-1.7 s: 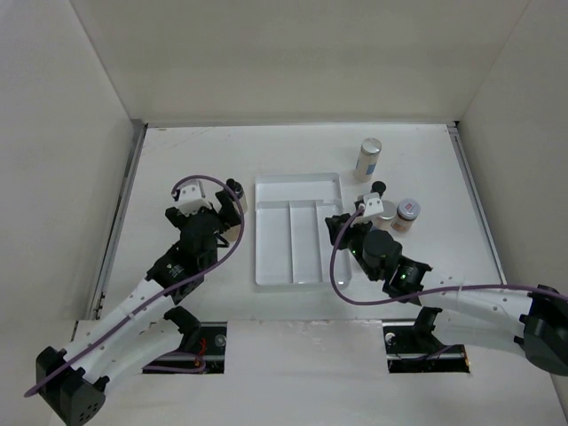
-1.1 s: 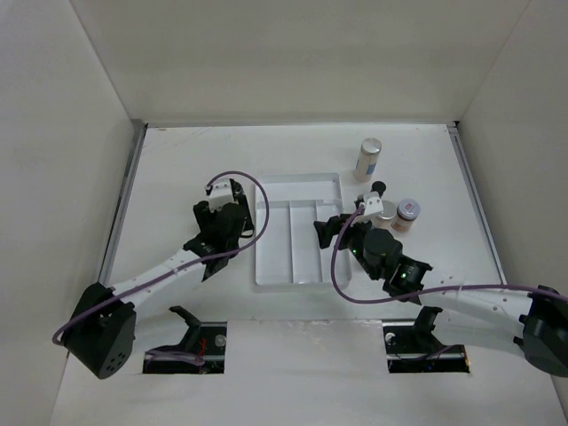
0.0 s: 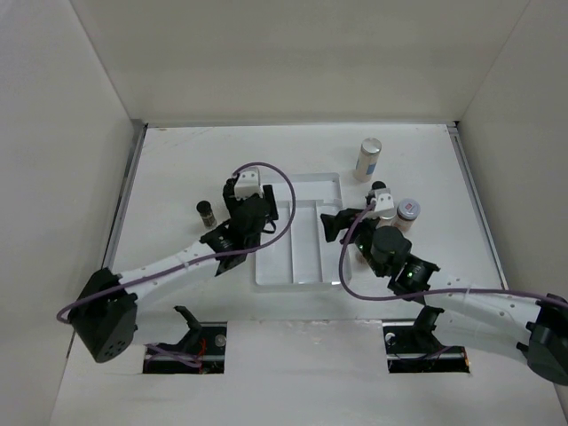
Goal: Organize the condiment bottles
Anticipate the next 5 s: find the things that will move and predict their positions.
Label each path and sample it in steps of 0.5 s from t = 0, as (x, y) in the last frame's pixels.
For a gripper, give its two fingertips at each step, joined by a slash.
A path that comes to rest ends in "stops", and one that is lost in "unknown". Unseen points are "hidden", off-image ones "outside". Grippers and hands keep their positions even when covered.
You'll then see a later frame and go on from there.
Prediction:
pink-capped spice bottle: (366, 251) (366, 251) (366, 251) (366, 251) (366, 251) (356, 241) (316, 199) (301, 184) stops
robot's left gripper: (245, 199)/(267, 198) (261, 176)/(281, 174) (259, 182)/(287, 181) (252, 188)/(284, 187) (243, 218)/(273, 218) (249, 219)/(278, 219) (240, 218)/(269, 217) (238, 218)/(267, 216) (239, 219)/(267, 216) (242, 221)/(270, 219) (246, 223)/(273, 221)
robot's right gripper: (322, 213)/(346, 208) (327, 209)/(351, 205) (325, 210)/(351, 206) (353, 213)/(364, 213) (362, 233)/(392, 238) (364, 235)/(380, 238) (321, 182)/(339, 183) (298, 167)/(314, 166) (289, 173)/(316, 172) (399, 170)/(426, 185) (400, 198)/(426, 212)

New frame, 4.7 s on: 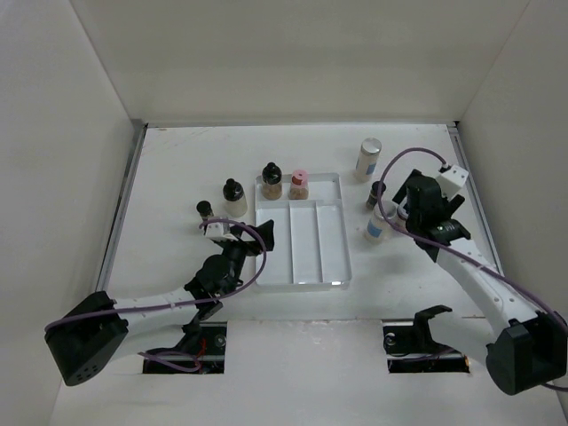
short jar with grey lid: (405, 216) (405, 216) (400, 199) (395, 178) (364, 159) (329, 174) (324, 180) (324, 180) (324, 180) (324, 180) hidden
tall silver-lidded shaker with blue label: (367, 160) (367, 160) (367, 160) (367, 160) hidden (367, 160) (367, 160) (367, 160) (367, 160) (350, 147) (308, 194)
robot's left gripper: (243, 222)/(271, 220) (246, 223)/(273, 221) (247, 224)/(274, 222) (247, 224)/(274, 222) (247, 224)/(274, 222) (247, 224)/(274, 222) (247, 224)/(274, 222) (247, 225)/(275, 223) (247, 225)/(275, 223) (249, 224)/(276, 223) (233, 215)/(260, 210)
robot's right gripper: (408, 191)/(435, 207) (398, 196)/(423, 211) (403, 200)/(421, 211) (427, 181)/(445, 196) (360, 140)/(381, 149) (321, 160)/(340, 166) (314, 158)/(339, 165) (353, 125)/(382, 133) (364, 147)/(381, 150) (354, 135)/(377, 137) (301, 182)/(323, 178)

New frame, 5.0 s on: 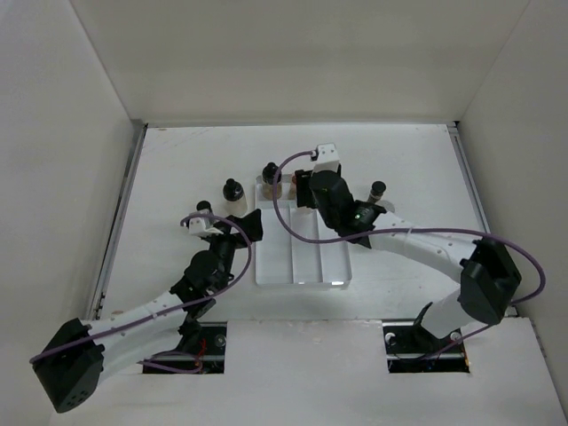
tall silver-lidded shaker with blue label: (379, 221) (379, 221) (379, 221) (379, 221) (377, 219) (343, 228) (307, 237) stops
small black-capped pepper jar: (375, 195) (375, 195) hidden (375, 195) (375, 195) (375, 195) (375, 195) (375, 195) (375, 195) (362, 186) (331, 204)
robot's left gripper: (232, 215)/(258, 209) (220, 214)/(246, 205) (226, 216)/(252, 209) stops
robot's right gripper: (300, 185)/(321, 181) (293, 196)/(313, 192) (334, 171)/(367, 173) (368, 207)/(400, 213) (369, 205)/(392, 208) (307, 217)/(329, 214) (290, 223)/(318, 218) (363, 179)/(393, 188) (369, 186)/(390, 192) (362, 173)/(375, 177) (325, 192)/(339, 192)

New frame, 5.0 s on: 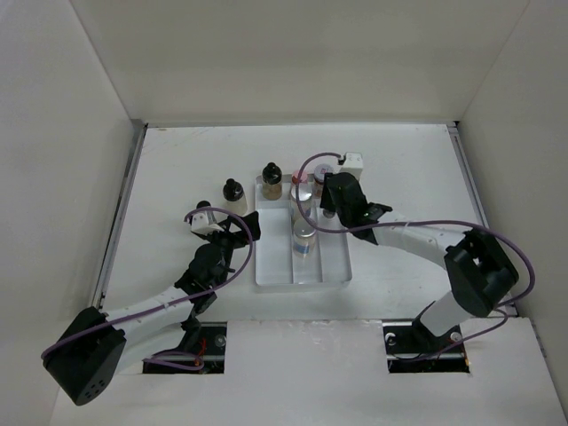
black-capped bottle of white powder: (234, 197) (234, 197) (234, 197) hidden hidden hidden hidden hidden (274, 209) stops
robot's left gripper: (229, 218)/(256, 212) (231, 218)/(259, 211) (217, 189)/(234, 182) (224, 189)/(246, 185) (223, 191)/(246, 188) (223, 187)/(241, 184) (243, 186)/(262, 186) (261, 199)/(279, 200) (246, 189)/(275, 187) (185, 204)/(209, 191) (196, 213)/(210, 207)
robot's right gripper: (325, 192)/(339, 192) (317, 199)/(344, 199) (346, 192)/(362, 194) (337, 202)/(360, 204) (337, 199)/(363, 202) (336, 200)/(362, 202) (337, 201)/(363, 203) (337, 201)/(363, 203) (336, 200)/(364, 203) (345, 196)/(361, 198) (341, 196)/(364, 198)

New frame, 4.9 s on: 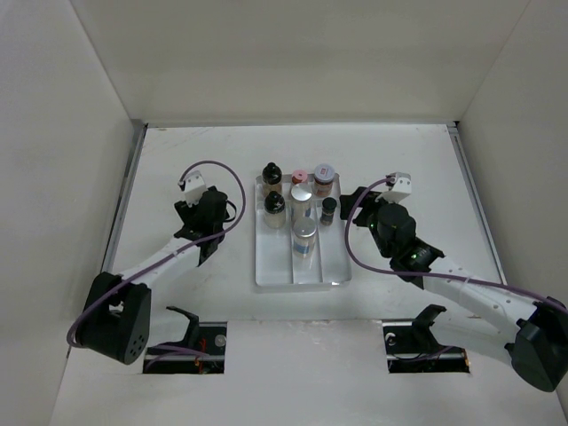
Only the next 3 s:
robot's left gripper: (194, 215)/(212, 207) (219, 206)/(231, 202) (261, 227)/(274, 227) (262, 232)/(288, 232) (238, 216)/(272, 211) (204, 231)/(235, 220) (201, 238)/(230, 225)
robot's right gripper: (341, 196)/(364, 198) (341, 196)/(364, 198) (340, 197)/(363, 200) (340, 197)/(363, 200) (348, 194)/(377, 199) (385, 192)/(409, 207) (384, 194)/(406, 210)

